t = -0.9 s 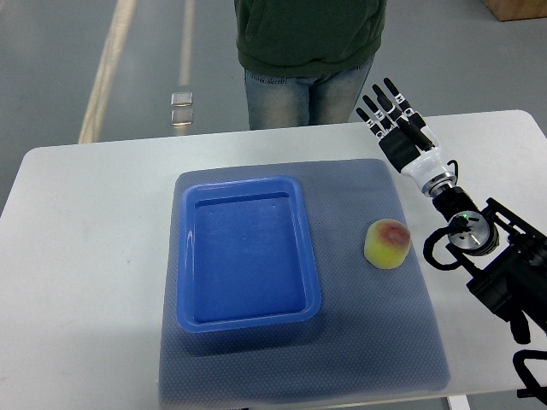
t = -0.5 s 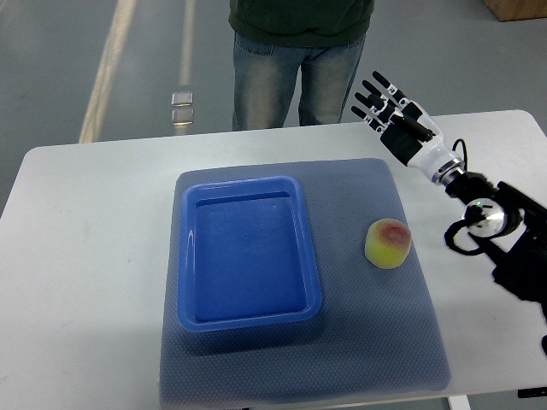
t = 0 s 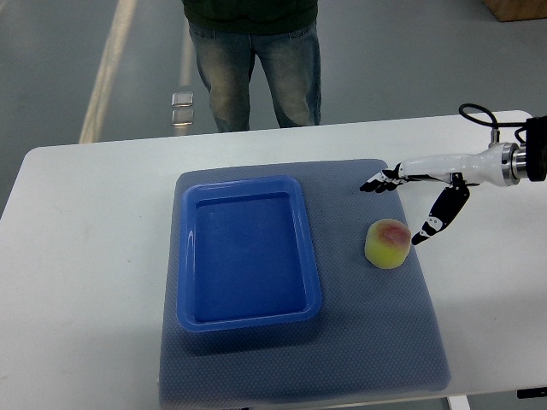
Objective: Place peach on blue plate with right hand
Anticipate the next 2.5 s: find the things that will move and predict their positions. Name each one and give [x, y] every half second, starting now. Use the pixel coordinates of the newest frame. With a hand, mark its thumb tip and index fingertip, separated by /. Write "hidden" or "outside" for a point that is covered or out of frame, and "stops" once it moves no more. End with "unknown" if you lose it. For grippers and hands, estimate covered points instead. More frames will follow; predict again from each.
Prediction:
yellow-red peach: [387, 243] [387, 243] [351, 192] [307, 182] [250, 233] [237, 244]
right robot hand: [414, 242]/[362, 189] [403, 263]/[358, 212] [363, 214]/[325, 168] [318, 203]/[282, 161] [264, 251]/[225, 208] [339, 135]/[316, 86]

